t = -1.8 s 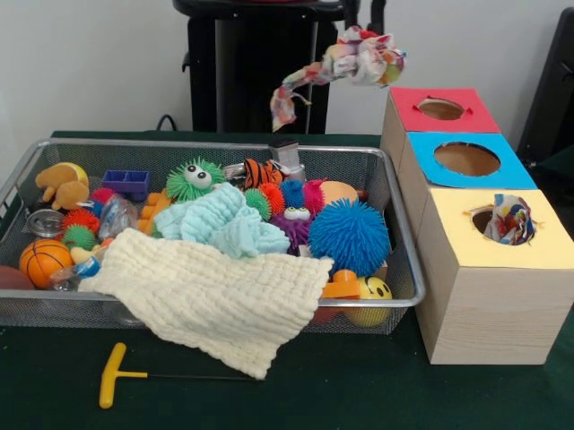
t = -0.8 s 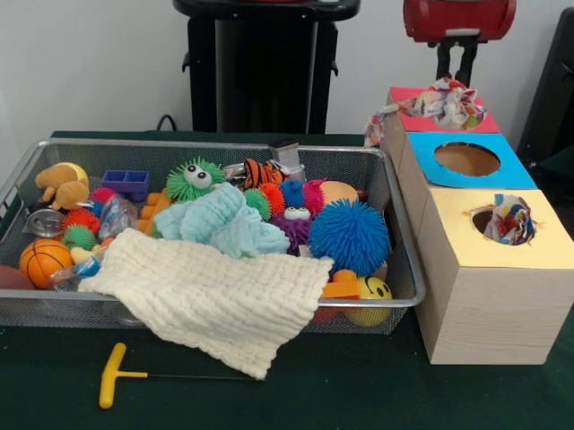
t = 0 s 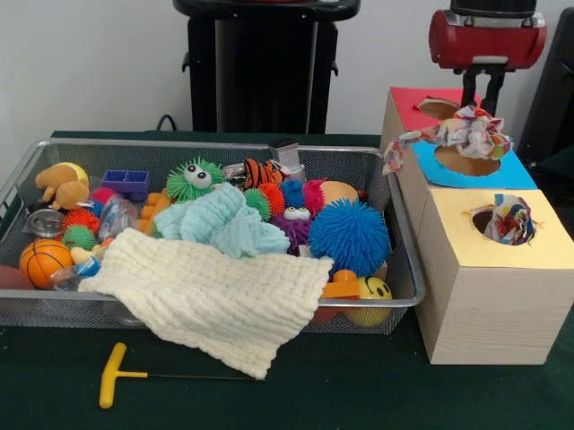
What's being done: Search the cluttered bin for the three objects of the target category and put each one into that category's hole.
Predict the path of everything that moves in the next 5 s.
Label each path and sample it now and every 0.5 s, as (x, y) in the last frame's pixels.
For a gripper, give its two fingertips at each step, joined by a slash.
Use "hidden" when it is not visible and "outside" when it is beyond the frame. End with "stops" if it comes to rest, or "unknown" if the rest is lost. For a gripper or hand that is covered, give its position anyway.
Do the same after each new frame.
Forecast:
crumpled colorful paper with twisted tail: (463, 137) (492, 159) (467, 186) (459, 187) (483, 178) (487, 182) (485, 192) (491, 195) (492, 197) (484, 204) (479, 207)
gripper: (482, 132)/(482, 132) (505, 151)/(505, 151) (480, 180)/(480, 180) (473, 179)/(473, 179) (493, 172)/(493, 172) (498, 175)/(497, 175) (494, 183)/(494, 183) (506, 189)/(506, 189) (505, 188)/(505, 188) (525, 191)/(488, 190) (520, 190)/(483, 188)

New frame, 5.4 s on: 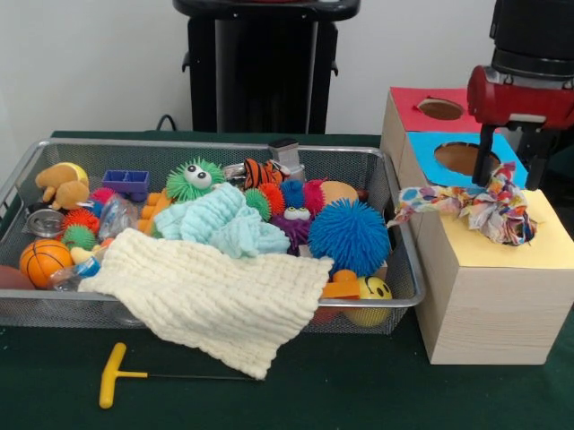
gripper: (526, 184)/(488, 182) (564, 139)/(521, 138) (566, 107)/(566, 107) (566, 108)/(566, 108) (508, 111)/(508, 111) (440, 109)/(440, 109) (447, 133)/(447, 133) (467, 144)/(467, 144) (475, 155)/(475, 155) (472, 175)/(472, 175) (471, 183)/(471, 183)

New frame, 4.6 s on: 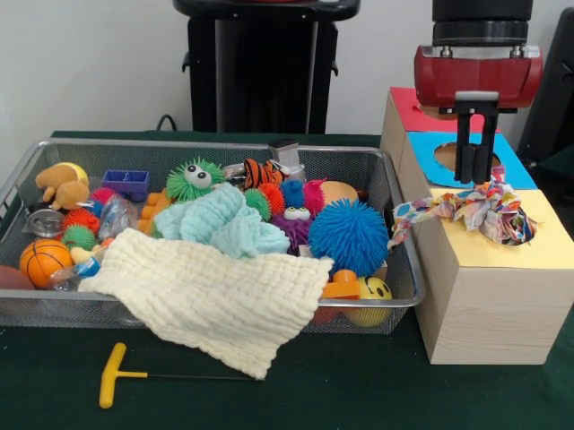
crumpled colorful paper with twisted tail: (479, 209) (479, 209) (479, 209) (479, 209) (480, 211) (495, 196) (530, 174) (531, 171) (523, 173) (523, 186) (531, 199)
gripper: (472, 177)/(472, 177) (471, 184)/(471, 184) (477, 184)/(477, 184) (477, 187)/(477, 187) (469, 203)/(469, 203) (502, 196)/(502, 196) outside (570, 177)/(570, 177) (558, 179)/(558, 179) (538, 199)/(538, 199) (518, 221)/(518, 221)

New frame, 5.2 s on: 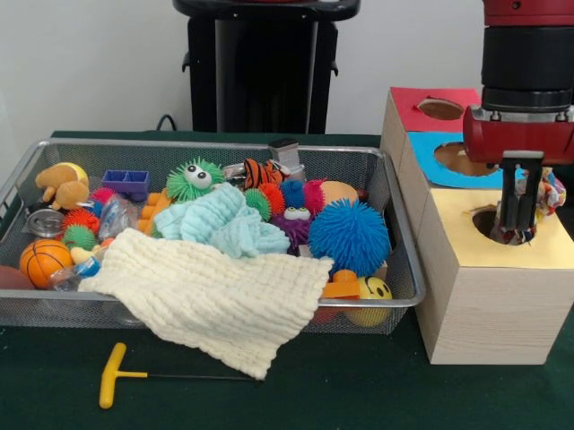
crumpled colorful paper with twisted tail: (535, 204) (535, 199) (539, 184) (538, 192) (549, 201) (568, 213) hidden hidden hidden hidden hidden
gripper: (517, 224)/(517, 224) (518, 223)/(518, 223) (512, 159)/(512, 159) (511, 66)/(511, 66) (520, 29)/(520, 29) (522, 27)/(522, 27) (536, 35)/(536, 35) outside (562, 44)/(562, 44) (456, 71)/(456, 71) (384, 83)/(384, 83)

